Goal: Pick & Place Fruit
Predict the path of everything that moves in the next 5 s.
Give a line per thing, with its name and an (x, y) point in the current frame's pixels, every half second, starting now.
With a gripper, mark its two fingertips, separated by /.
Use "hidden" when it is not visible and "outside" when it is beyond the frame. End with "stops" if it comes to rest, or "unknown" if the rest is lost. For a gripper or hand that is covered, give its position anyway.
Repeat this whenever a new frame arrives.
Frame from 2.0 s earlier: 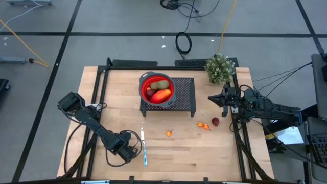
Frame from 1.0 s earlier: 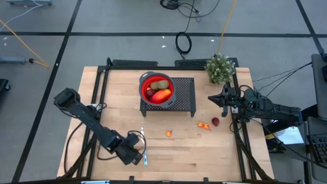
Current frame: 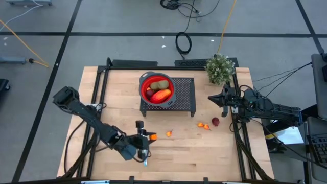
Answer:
small orange fruit: (153, 137) (155, 136) (157, 138) (157, 145) (159, 143) (166, 133) (165, 115) (159, 100) (154, 86) (152, 78) (152, 76)
robot's left gripper: (156, 135)/(157, 139) (158, 134)/(158, 138) (159, 138)/(161, 141) (158, 146)/(161, 146) (160, 143)/(162, 144) (169, 133)/(170, 136) (168, 114)/(169, 117) (160, 98)/(162, 101) (156, 84)/(158, 87) (153, 75)/(156, 78) (153, 74)/(155, 77)

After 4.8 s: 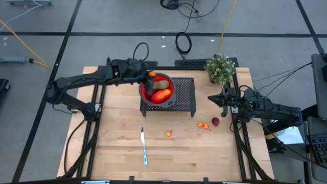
small orange fruit: (152, 75) (152, 78) (152, 82) (152, 83) (152, 83) hidden hidden hidden hidden hidden hidden
robot's left gripper: (153, 73)/(155, 76) (153, 77)/(156, 80) (153, 80)/(155, 83) (153, 82)/(155, 85) (153, 82)/(155, 85) (152, 81)/(155, 85) (151, 78)/(156, 84) (151, 77)/(156, 83) (152, 79)/(155, 83) (155, 88)/(155, 89) (153, 91)/(153, 91)

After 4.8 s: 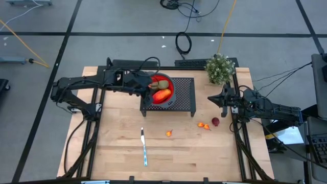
robot's left gripper: (154, 91)/(154, 91) (149, 91)/(149, 91) (139, 90)/(139, 90) (132, 93)/(132, 93) (129, 95)/(129, 95) (128, 97)/(128, 97) (126, 98)/(126, 98) (125, 99)/(125, 99) (125, 99)/(125, 99) (128, 101)/(128, 101) (128, 103)/(128, 104)
robot's right gripper: (208, 98)/(208, 98) (208, 98)/(208, 98) (208, 98)/(208, 98) (208, 98)/(208, 98) (209, 95)/(209, 95) (206, 97)/(206, 97) (207, 99)/(207, 99) (210, 101)/(210, 101) (216, 104)/(216, 104) stops

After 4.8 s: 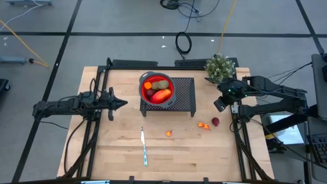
robot's right gripper: (217, 104)/(217, 104) (217, 104)/(217, 104) (217, 106)/(217, 106) (217, 106)/(217, 106) (216, 106)/(216, 106) (216, 107)/(218, 106) (218, 106)/(223, 102) (218, 111)/(224, 108) (217, 117)/(223, 113) stops

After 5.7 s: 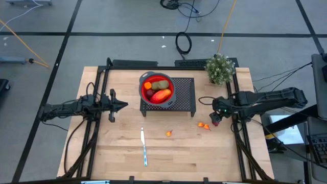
robot's right gripper: (215, 119)/(222, 115) (215, 120)/(222, 116) (215, 120)/(222, 117) (215, 121)/(222, 116) (215, 121)/(222, 117) (215, 122)/(222, 117) (214, 123)/(220, 119) (213, 122)/(219, 119) (213, 122)/(218, 119) (211, 124)/(216, 122) (204, 123)/(209, 121)

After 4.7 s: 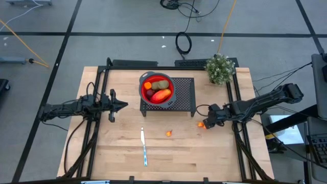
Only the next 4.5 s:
dark red onion: hidden hidden (204, 110) (203, 98) (204, 90) (201, 93) (200, 96) (200, 96) (199, 96) (196, 97)
robot's right gripper: (207, 124)/(212, 122) (201, 120)/(205, 117) (200, 111)/(203, 109) (199, 98)/(201, 96) (202, 88)/(202, 86) (197, 96)/(198, 90) (196, 99)/(197, 91) (196, 98)/(198, 90) (195, 99)/(197, 90) (192, 99)/(193, 92)

